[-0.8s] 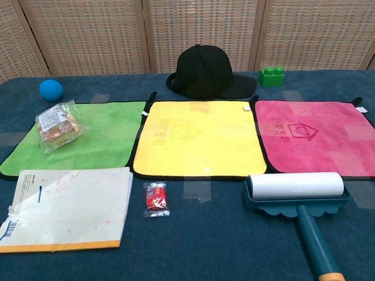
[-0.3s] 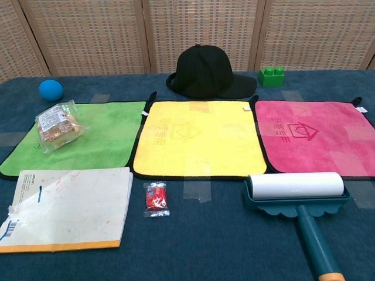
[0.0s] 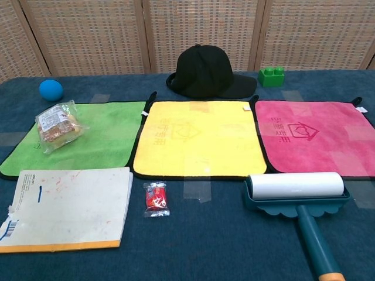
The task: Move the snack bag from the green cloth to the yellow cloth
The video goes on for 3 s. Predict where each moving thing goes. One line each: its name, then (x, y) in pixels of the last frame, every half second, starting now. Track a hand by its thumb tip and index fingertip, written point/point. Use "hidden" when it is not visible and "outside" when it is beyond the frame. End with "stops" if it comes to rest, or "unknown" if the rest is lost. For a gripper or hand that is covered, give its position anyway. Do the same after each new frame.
clear plastic snack bag: (59, 127) (59, 127) (65, 128) (105, 127) (146, 127) (176, 131) (185, 132)
five-fingered robot hand: outside (2, 125)/(28, 96) (47, 123)/(62, 98) (94, 122)/(105, 97) (141, 122)/(150, 96) (175, 117)/(183, 90) (158, 98)/(163, 66)

